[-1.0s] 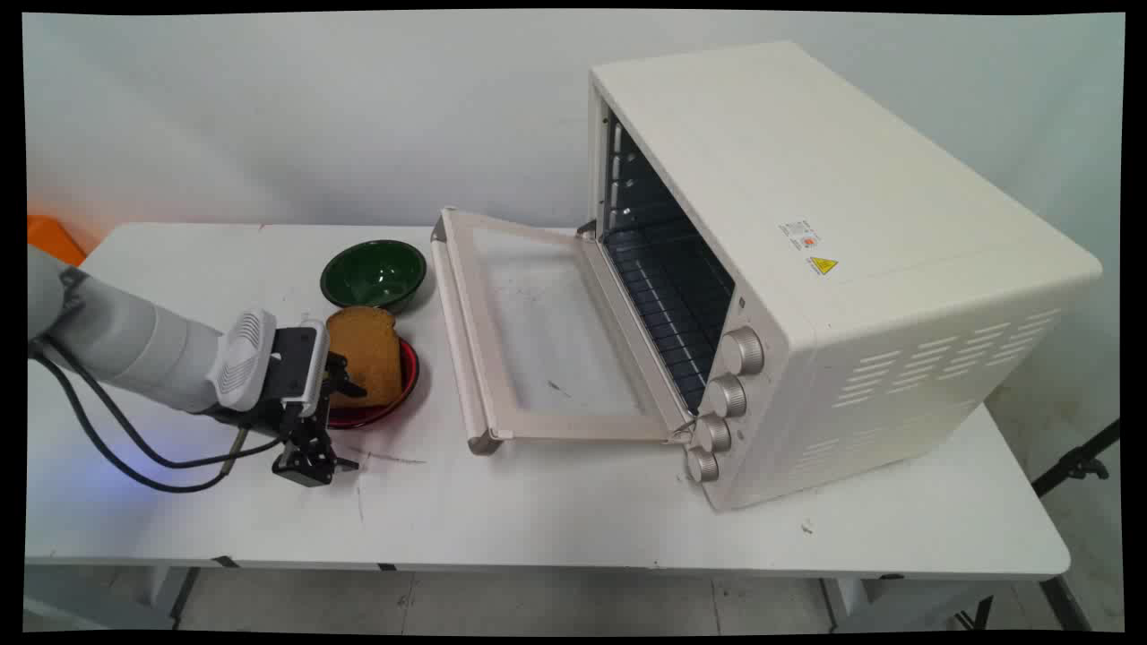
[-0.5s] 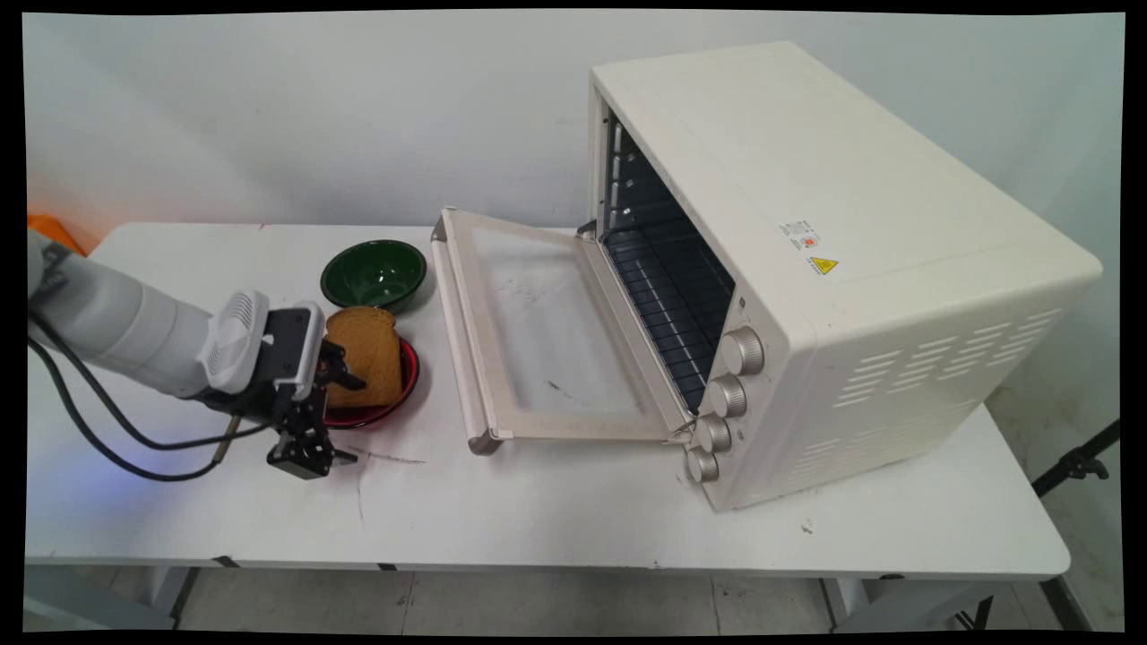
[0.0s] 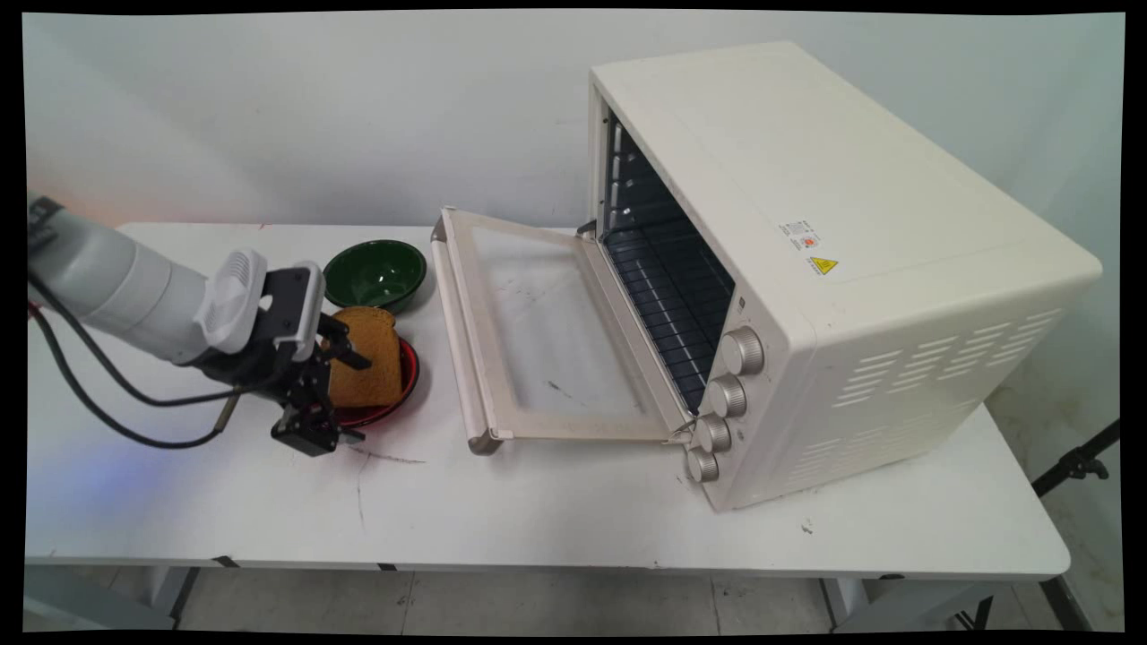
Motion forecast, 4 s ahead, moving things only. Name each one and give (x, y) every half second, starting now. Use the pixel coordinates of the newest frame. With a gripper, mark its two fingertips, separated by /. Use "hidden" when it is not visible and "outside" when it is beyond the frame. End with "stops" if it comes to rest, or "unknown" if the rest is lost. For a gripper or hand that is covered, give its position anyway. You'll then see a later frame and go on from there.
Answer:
cream-framed glass oven door: (556, 324) (556, 324) (556, 324) (556, 324) (556, 324) (556, 322) (565, 309) (581, 287) (620, 266)
robot gripper: (369, 364)/(364, 439) (389, 347)/(386, 419) (418, 344)/(418, 394) (435, 348)/(434, 374) (453, 351)/(451, 358) (471, 349)/(469, 357) (497, 325)/(495, 334) (531, 302)/(527, 311) (562, 270)/(559, 280)

